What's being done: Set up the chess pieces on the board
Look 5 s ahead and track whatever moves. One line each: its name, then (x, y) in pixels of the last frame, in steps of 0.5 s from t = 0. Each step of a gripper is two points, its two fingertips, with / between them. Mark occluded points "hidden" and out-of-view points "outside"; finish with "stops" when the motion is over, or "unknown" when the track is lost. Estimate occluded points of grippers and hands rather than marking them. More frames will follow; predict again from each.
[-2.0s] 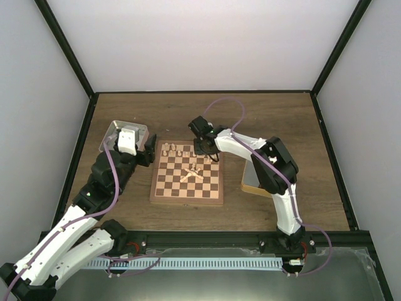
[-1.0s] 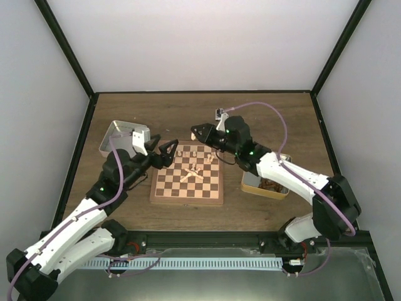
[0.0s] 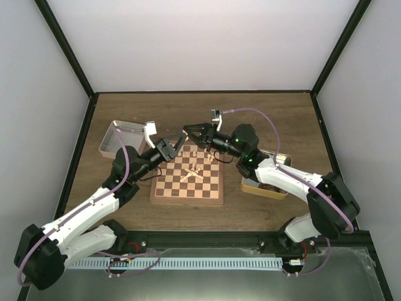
light wooden bishop: (185, 134) (185, 134) (185, 134) (185, 135) (185, 142) (185, 146) (186, 145) (187, 142) (189, 140) hidden hidden
robot's left gripper: (184, 135)/(186, 135) (189, 139)/(190, 138) (187, 142)/(188, 142) (186, 139)/(187, 140) (185, 146)/(186, 147) (186, 149)/(187, 151) (182, 142)/(189, 154) (185, 139)/(189, 149) (186, 139)/(187, 141) (188, 137)/(189, 138) (198, 133)/(199, 134)
robot's right gripper: (184, 127)/(185, 129) (185, 128)/(185, 130) (185, 131)/(186, 132) (189, 130)/(194, 132) (188, 139)/(194, 137) (188, 143)/(189, 142) (190, 139)/(191, 139) (191, 136)/(191, 137) (191, 137)/(190, 138) (206, 124)/(214, 129) (233, 132)/(246, 138)

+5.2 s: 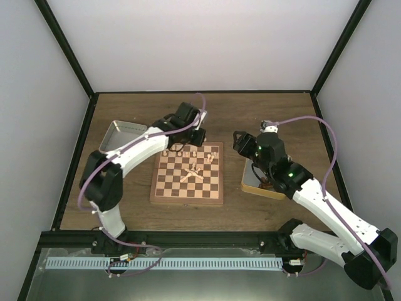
robot's left gripper: (201, 136)/(203, 137) (205, 146)/(207, 147) (204, 147)/(206, 147) (204, 145)/(208, 146) (204, 143)/(210, 145) (179, 121)/(190, 124) (147, 119)/(163, 120) (143, 117)/(160, 118) stops
robot's right gripper: (235, 132)/(248, 139) (236, 136)/(250, 142) (235, 138)/(248, 144) (234, 138)/(248, 144) (234, 138)/(247, 144) (215, 153)/(228, 155) (202, 154)/(208, 154) (204, 160)/(209, 160) (205, 159)/(209, 159) (202, 161)/(204, 161) (197, 155)/(205, 155)

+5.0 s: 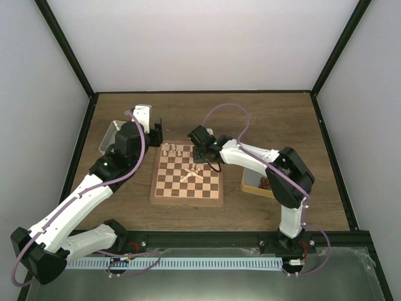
robot's left gripper: (144, 117)/(161, 119) (144, 118)/(161, 119) (146, 118)/(162, 120) (145, 119)/(161, 120) (145, 119)/(161, 120) (145, 119)/(161, 120) (145, 119)/(161, 120) (145, 119)/(161, 120) (145, 119)/(161, 120) (149, 120)/(166, 122) (157, 124)/(173, 126)
robot's right gripper: (197, 155)/(206, 155) (197, 149)/(204, 149) (197, 147)/(202, 148) (197, 148)/(202, 149) (198, 150)/(203, 152) (200, 153)/(203, 154) (202, 155)/(208, 157) (203, 154)/(207, 155) (202, 154)/(205, 155) (204, 156)/(206, 156) (204, 157)/(206, 157)

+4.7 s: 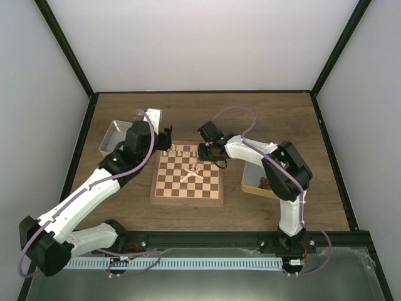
robot's left gripper: (155, 124)/(171, 126) (159, 126)/(175, 128) (180, 137)/(191, 137) (196, 145)/(204, 144) (202, 145)/(207, 145) (203, 148)/(206, 148) (204, 148)/(207, 148) (202, 148)/(207, 147) stops
robot's right gripper: (203, 156)/(206, 156) (205, 158)/(207, 158) (205, 159)/(208, 159) (205, 159)/(207, 159) (204, 160)/(206, 160) (204, 160)/(206, 160) (206, 164)/(208, 164) (209, 165)/(211, 165) (223, 156)/(226, 156) (227, 154)/(229, 154) (227, 154)/(230, 154)

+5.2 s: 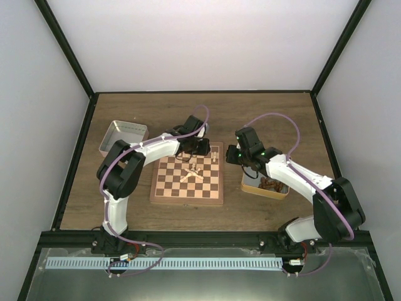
small light wooden chess piece: hidden hidden hidden hidden hidden hidden (214, 153) (199, 152) (198, 150) (197, 144) (196, 137)
robot's left gripper: (204, 149)/(209, 149) (206, 146)/(209, 146) (205, 145)/(209, 146) (206, 145)/(210, 145) (205, 143)/(208, 143) (205, 143)/(211, 144) (197, 128)/(208, 128) (194, 143)/(203, 143) (198, 146)/(200, 146) (197, 141)/(198, 141) (194, 130)/(195, 129)
robot's right gripper: (227, 154)/(230, 154) (228, 154)/(230, 154) (228, 154)/(230, 154) (228, 155)/(230, 156) (227, 154)/(230, 155) (227, 154)/(229, 155) (212, 157)/(214, 157) (199, 156)/(200, 155) (198, 153)/(199, 152) (197, 148)/(201, 146) (197, 140)/(197, 142)

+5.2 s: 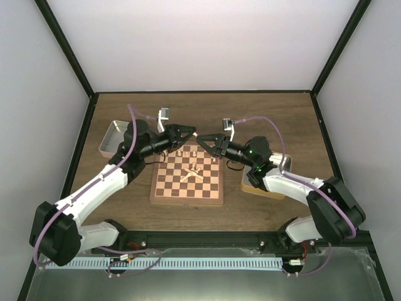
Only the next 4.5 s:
small light wooden chess piece: (195, 135) (194, 135) (195, 136) (209, 134) hidden hidden hidden (217, 149) hidden hidden
robot's left gripper: (194, 130)/(195, 129) (194, 131)/(195, 130) (190, 134)/(193, 130) (153, 127)/(165, 126) (148, 129)/(162, 128) (149, 132)/(162, 132) (149, 132)/(163, 132) (149, 133)/(163, 133) stops
robot's right gripper: (197, 138)/(197, 140) (197, 136)/(197, 138) (196, 138)/(196, 139) (212, 136)/(214, 137) (217, 143)/(219, 143) (217, 148)/(219, 148) (215, 148)/(219, 148) (212, 146)/(218, 146) (213, 152)/(220, 153) (209, 159)/(216, 160)

